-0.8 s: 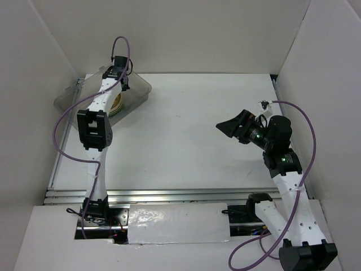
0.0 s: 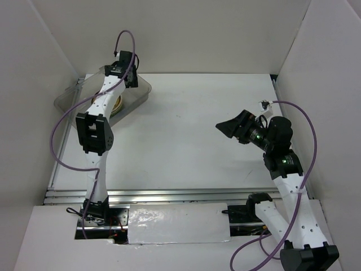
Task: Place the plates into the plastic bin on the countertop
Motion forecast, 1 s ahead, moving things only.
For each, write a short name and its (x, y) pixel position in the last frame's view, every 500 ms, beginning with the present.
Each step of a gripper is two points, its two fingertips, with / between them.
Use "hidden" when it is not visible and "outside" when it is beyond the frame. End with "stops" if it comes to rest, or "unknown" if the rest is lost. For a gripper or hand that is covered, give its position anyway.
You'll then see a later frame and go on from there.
robot's left gripper: (112, 86)/(129, 85) (83, 101)/(107, 95) (71, 149)/(95, 142)
robot's right gripper: (217, 125)/(228, 129) (232, 109)/(252, 113) (256, 141)/(276, 142)

